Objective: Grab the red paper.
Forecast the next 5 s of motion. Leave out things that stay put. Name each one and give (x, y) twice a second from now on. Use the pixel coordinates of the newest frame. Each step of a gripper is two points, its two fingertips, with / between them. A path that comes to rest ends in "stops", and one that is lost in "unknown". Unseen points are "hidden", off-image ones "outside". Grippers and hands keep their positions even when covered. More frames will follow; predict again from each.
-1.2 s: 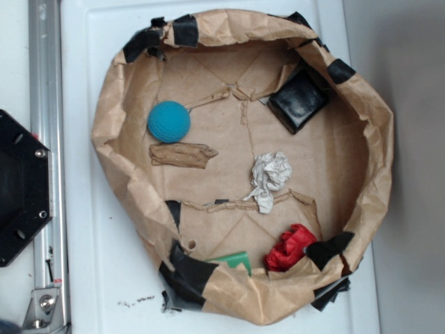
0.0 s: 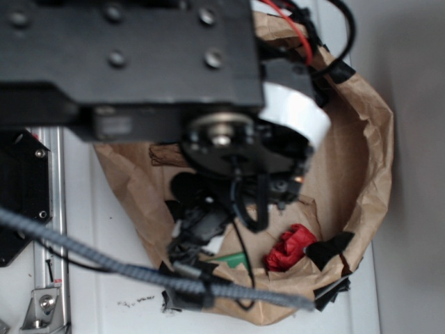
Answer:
crumpled red paper: (290, 249) (290, 249) (290, 249) (290, 249) (292, 251) (290, 265) (300, 273) (295, 262) (292, 255) (292, 258) (291, 264)
brown paper bag with black tape: (243, 166) (243, 166) (243, 166) (243, 166) (245, 166) (249, 166) (256, 166) (249, 166) (245, 166) (247, 167) (250, 167)
robot's right gripper: (238, 140)/(208, 218) (306, 141)/(274, 215) (297, 137)/(263, 209) (296, 115)/(262, 174) (302, 188)/(257, 234) (304, 231)/(258, 276) (314, 249)/(276, 290) (290, 244)/(268, 269) (273, 185)/(262, 201) (300, 222)/(265, 252) (318, 250)/(266, 288)

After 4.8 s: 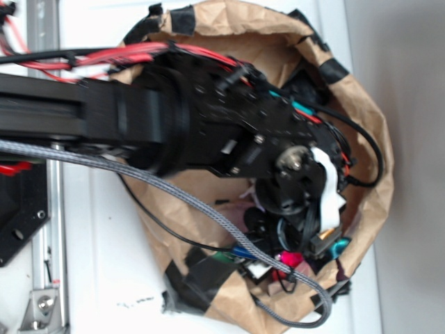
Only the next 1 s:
robot's right gripper: (318, 238)/(269, 276) (314, 261)/(264, 296) (299, 259)/(270, 283)

